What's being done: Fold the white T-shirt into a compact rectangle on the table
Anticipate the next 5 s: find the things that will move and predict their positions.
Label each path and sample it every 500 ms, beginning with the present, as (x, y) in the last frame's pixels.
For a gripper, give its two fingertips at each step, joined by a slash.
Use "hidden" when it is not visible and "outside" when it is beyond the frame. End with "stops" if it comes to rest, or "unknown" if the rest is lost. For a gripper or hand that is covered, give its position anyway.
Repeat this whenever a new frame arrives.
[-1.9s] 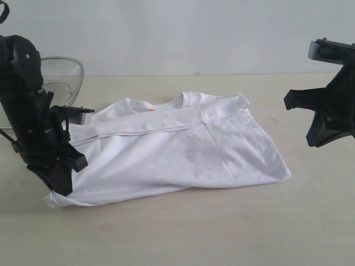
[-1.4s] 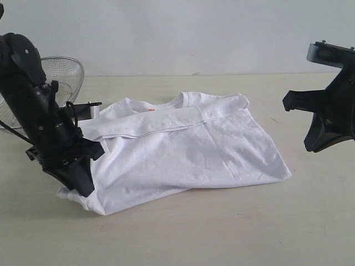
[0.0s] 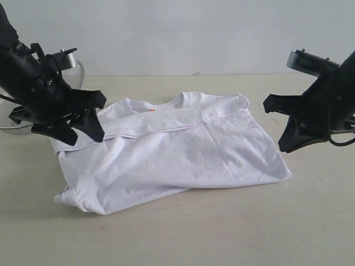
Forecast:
white T-shirt: (171, 150) (171, 150) (172, 151) (177, 153) (183, 155) (189, 157) stops
robot's left gripper: (76, 143)/(103, 139) (135, 130)/(137, 129) (129, 150)/(131, 150) (118, 175)/(120, 175) (112, 178)/(113, 178) (131, 155)/(133, 155) (95, 186)/(97, 186) (71, 186)/(73, 187) (120, 166)/(122, 166) (119, 178)/(121, 178) (106, 192)/(108, 193)
robot's right gripper: (280, 147)/(281, 148) (249, 149)/(249, 149) (255, 162)/(255, 162) (277, 168)/(277, 168) (310, 209)/(311, 209) (302, 189)/(303, 189) (300, 190)/(300, 190) (300, 190)/(300, 190) (284, 172)/(284, 172) (272, 178)/(272, 178) (271, 178)/(272, 178)

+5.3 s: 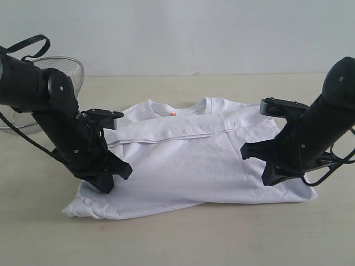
white T-shirt: (188, 158) (187, 158) (185, 161) (181, 165) (171, 173) (171, 173) (172, 176) (178, 179) (181, 181) stops
robot's left gripper: (106, 192)/(108, 193) (103, 200)/(105, 201) (96, 218)/(98, 219) (89, 225)/(91, 226) (59, 226)/(61, 228) (59, 193)/(60, 194) (53, 180)/(55, 181) (60, 168)/(62, 170) (107, 167)/(109, 168) (125, 162)/(127, 163) (129, 136)/(131, 137)
robot's right gripper: (264, 182)/(264, 182) (263, 193)/(264, 193) (266, 198)/(267, 198) (273, 207)/(274, 207) (257, 175)/(258, 175) (253, 171)/(254, 171) (262, 181)/(263, 181) (284, 203)/(284, 203) (268, 166)/(268, 166) (268, 172)/(268, 173) (268, 174)/(269, 174)

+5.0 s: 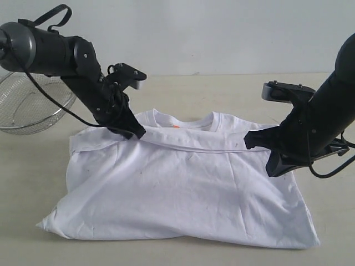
robot's left gripper: (129, 136)/(131, 137) (129, 103)/(131, 104) (124, 125)/(126, 126) (113, 171)/(114, 172) (112, 173)/(114, 174) (106, 150)/(107, 151) (99, 137)/(101, 138) (113, 152)/(114, 154) (105, 143)/(106, 144) (92, 114)/(93, 115) (82, 163)/(84, 164)
robot's right gripper: (268, 174)/(269, 174) (267, 170)/(267, 170) (250, 155)/(250, 155) (244, 153)/(244, 153) (236, 102)/(236, 102) (246, 134)/(246, 134) (246, 167)/(247, 167) (233, 176)/(234, 176) (232, 178)/(232, 178) (233, 180)/(233, 180) (233, 182)/(233, 182)

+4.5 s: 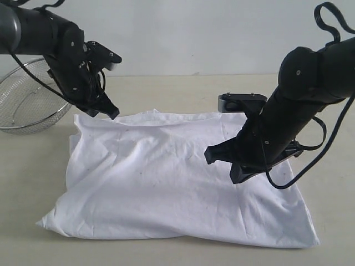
robot's left gripper: (93, 113)/(94, 114) (81, 166)/(83, 167) (77, 175)/(79, 176) (71, 166)/(73, 167) (78, 143)/(79, 144) (70, 193)/(72, 194) (52, 225)/(54, 225) (39, 244)/(41, 245) (34, 236)/(37, 237) (57, 191)/(59, 192) (80, 185)/(82, 186)
robot's right gripper: (233, 180)/(233, 180) (233, 182)/(234, 182) (233, 182)/(234, 182) (234, 185)/(235, 185) (241, 202)/(242, 202) (263, 221)/(263, 221) (268, 227)/(268, 227) (274, 226)/(274, 226) (289, 227)/(290, 227) stops

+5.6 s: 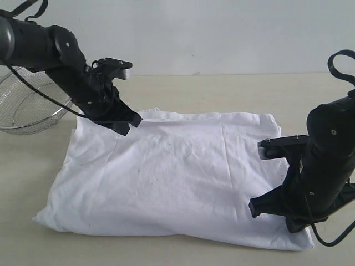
robot's left gripper: (125, 133)/(126, 133) (133, 132)/(135, 133) (143, 105)/(144, 105) (135, 104)/(137, 105) (131, 120)/(132, 121) (109, 144)/(111, 144) (96, 157)/(98, 158) stops
robot's right gripper: (291, 227)/(291, 227) (288, 224)/(289, 224) (287, 225)/(288, 225) (278, 209)/(279, 209) (310, 191)/(310, 191) (311, 182)/(311, 182) (311, 182)/(311, 182) (310, 181)/(311, 181) (307, 167)/(307, 167) (304, 158)/(305, 158) (298, 154)/(299, 154)

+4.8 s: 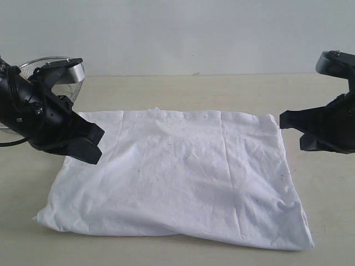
white T-shirt: (177, 176) (177, 176) (177, 176) (177, 176) (177, 176) (181, 176) (183, 175) (167, 175) (140, 176) (127, 176) (120, 177)
robot's left gripper: (98, 159)/(100, 159) (98, 157)/(100, 158) (98, 158)/(100, 158) (97, 158)/(99, 158) (97, 158)/(99, 158) (97, 158)/(99, 158) (96, 162)/(98, 162) (96, 161)/(98, 162) (80, 156)/(82, 157) (47, 151)/(50, 152) (41, 151)/(43, 152)
robot's right gripper: (301, 146)/(302, 146) (295, 154)/(304, 156) (277, 165)/(297, 177) (268, 169)/(286, 181) (273, 178)/(277, 181) (280, 165)/(280, 166) (282, 146)/(282, 147) (231, 144)/(231, 145) (154, 132)/(154, 132) (98, 154)/(99, 154) (77, 158)/(77, 158)

